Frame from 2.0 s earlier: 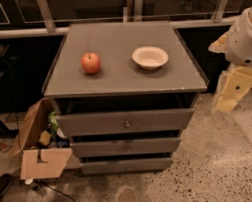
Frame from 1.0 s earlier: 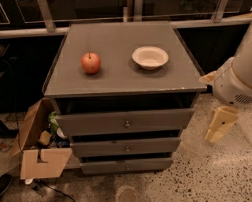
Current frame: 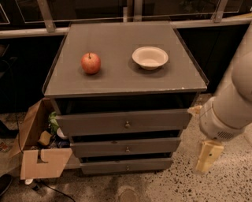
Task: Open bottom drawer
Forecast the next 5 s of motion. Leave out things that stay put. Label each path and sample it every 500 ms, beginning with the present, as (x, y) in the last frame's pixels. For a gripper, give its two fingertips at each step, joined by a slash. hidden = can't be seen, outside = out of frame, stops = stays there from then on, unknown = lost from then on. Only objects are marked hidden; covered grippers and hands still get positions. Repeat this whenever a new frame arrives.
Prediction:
robot gripper with yellow fingers: (188, 110)/(198, 173) (186, 129)/(193, 189) (182, 140)/(188, 196) (178, 147)/(182, 198) (173, 153)/(176, 200) (171, 154)/(174, 200) (165, 159)/(167, 199) (162, 161)/(162, 198) (160, 163)/(159, 199) (156, 162)/(155, 192) (155, 162)/(152, 190)

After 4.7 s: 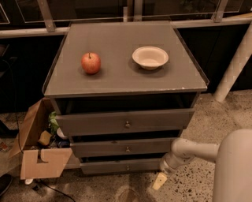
robot gripper with yellow fingers: (155, 162)/(154, 190) (154, 163)/(152, 190) (154, 163)/(150, 189) (152, 162)/(147, 186) (150, 161)/(145, 182) (149, 161)/(144, 181) (149, 161)/(144, 181) (149, 161)/(144, 182) (149, 163)/(144, 184) (150, 164)/(145, 185) (151, 164)/(146, 184)

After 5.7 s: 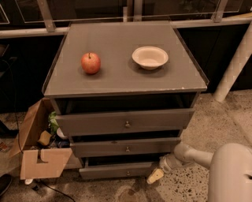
gray drawer with knob: (126, 168) (126, 168) (126, 168) (126, 168) (127, 169) (127, 171) (127, 172) (127, 172) (127, 172) (127, 172) (127, 175)
robot gripper with yellow fingers: (152, 164)/(148, 183) (151, 164)/(147, 183) (150, 163)/(146, 183) (150, 165)/(145, 184) (150, 167)/(146, 187) (152, 169)/(150, 190) (153, 169)/(151, 189) (153, 167)/(150, 184) (152, 166)/(149, 185) (152, 170)/(149, 188) (155, 176)/(152, 194)

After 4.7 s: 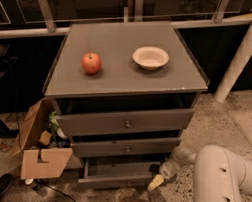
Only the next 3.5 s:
gray drawer with knob: (127, 172) (127, 176) (127, 180) (127, 180) (127, 179) (127, 180) (128, 181) (127, 184)
robot gripper with yellow fingers: (152, 172)/(149, 190) (156, 178)/(154, 195) (159, 185)/(158, 200) (159, 184)/(157, 200) (158, 184)/(156, 200) (157, 185)/(156, 200) (157, 187)/(156, 200) (159, 191)/(157, 200)

